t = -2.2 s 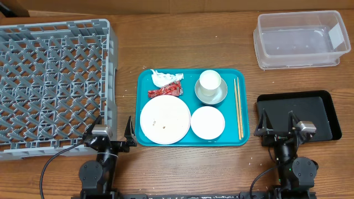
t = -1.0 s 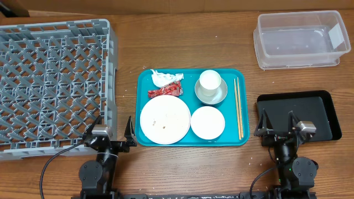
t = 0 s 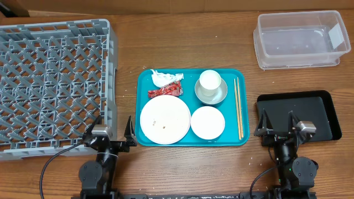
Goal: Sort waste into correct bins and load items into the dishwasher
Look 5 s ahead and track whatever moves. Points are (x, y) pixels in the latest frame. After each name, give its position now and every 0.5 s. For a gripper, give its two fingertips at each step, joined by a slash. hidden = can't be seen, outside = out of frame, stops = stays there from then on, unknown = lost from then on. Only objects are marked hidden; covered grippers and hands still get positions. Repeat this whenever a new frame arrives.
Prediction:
robot's left gripper: (101, 116)/(130, 117) (146, 124)/(150, 140) (132, 121)/(147, 137) (116, 105)/(144, 101) (121, 89)/(153, 84) (160, 85)/(181, 84) (162, 87)/(178, 86) (168, 83)/(184, 81) (171, 83)/(186, 82) (168, 87)/(183, 84) (168, 85)/(183, 82)

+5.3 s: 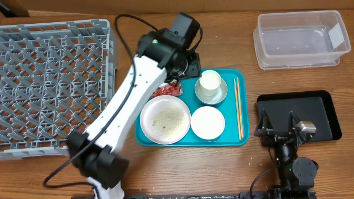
small pale pink bowl: (207, 123) (207, 123) (207, 123) (207, 123) (207, 123) (207, 123) (208, 121) (220, 109) (112, 57) (48, 40) (45, 53)
robot's left gripper: (177, 75)/(196, 72) (207, 116)/(228, 121) (208, 121)/(226, 125) (207, 130)/(220, 134) (208, 132)/(221, 141) (210, 135)/(217, 140) (217, 136)/(217, 136) (234, 112)/(235, 112) (117, 48)/(117, 48) (43, 35)/(43, 35) (39, 50)/(39, 50)

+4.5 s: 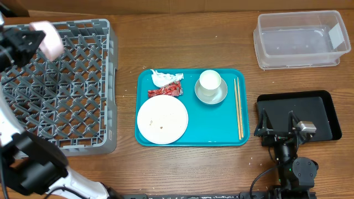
small pale pink bowl: (48, 40) (45, 53) (42, 62) (40, 85) stops
robot's left gripper: (43, 35)/(43, 35) (39, 50)/(39, 50) (30, 60)/(29, 58) (2, 89)/outside outside (93, 41)/(112, 30) (185, 59)/(210, 74) (197, 77)/(213, 91) (206, 79)/(217, 91) (217, 84)/(224, 92) (214, 84)/(220, 91)

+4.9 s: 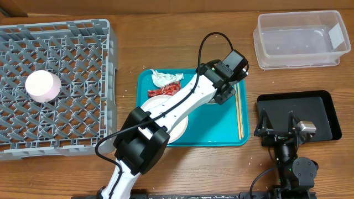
white cup: hidden hidden hidden (103, 43) (86, 65) (68, 86) (54, 102) (45, 111) (48, 117) stops
robot's left gripper: (216, 85)/(222, 92) (216, 86)/(216, 87) (235, 63)/(235, 63) (85, 36)/(85, 36) (48, 68)/(48, 68) (37, 92)/(37, 91) (40, 102)/(40, 102) (34, 121)/(29, 115) (7, 117)/(4, 110) (28, 96)/(28, 96) (46, 94)/(46, 94)

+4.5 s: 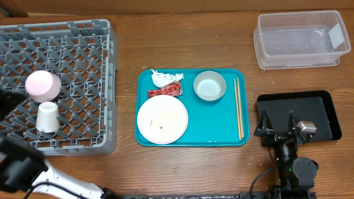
robot's left gripper: (28, 96)/(28, 96) (46, 94)/(46, 94) (52, 102)/(52, 102) (46, 110)/(46, 110) (15, 122)/(15, 122) (20, 103)/(20, 103) (40, 109)/(40, 109) (40, 112)/(40, 112) (40, 118)/(40, 118) (31, 127)/(31, 127) (40, 62)/(41, 61)

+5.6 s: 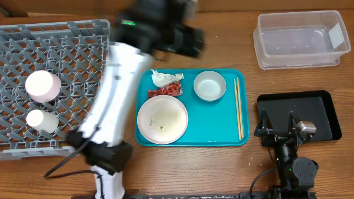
light grey bowl: (210, 86) (210, 86) (210, 86) (210, 86) (210, 86) (210, 83) (196, 51) (97, 18) (65, 18) (50, 23) (49, 32)
robot's left gripper: (181, 42)/(206, 48) (210, 77)/(222, 87) (215, 85)/(227, 93) (217, 94)/(226, 102) (217, 96)/(226, 103) (221, 100)/(221, 100) (218, 47)/(218, 47) (97, 5)/(97, 5) (51, 9)/(51, 9) (57, 22)/(57, 22) (54, 32)/(54, 32)

